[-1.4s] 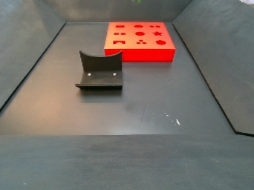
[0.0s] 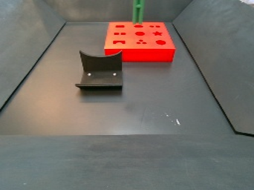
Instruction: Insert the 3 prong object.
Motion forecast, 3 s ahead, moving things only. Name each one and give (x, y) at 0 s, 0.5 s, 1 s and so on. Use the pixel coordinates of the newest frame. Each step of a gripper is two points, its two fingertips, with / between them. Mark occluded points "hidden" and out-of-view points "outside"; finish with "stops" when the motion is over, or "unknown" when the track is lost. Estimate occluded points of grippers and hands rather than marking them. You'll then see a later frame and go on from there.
green three-prong peg: (138, 11) (137, 15) (139, 17) (141, 18) (140, 19) (139, 20) (139, 21)
robot gripper: outside outside outside (133, 3)/(148, 0) (133, 7)/(147, 4) (132, 12)/(146, 8) (131, 15)/(146, 11)

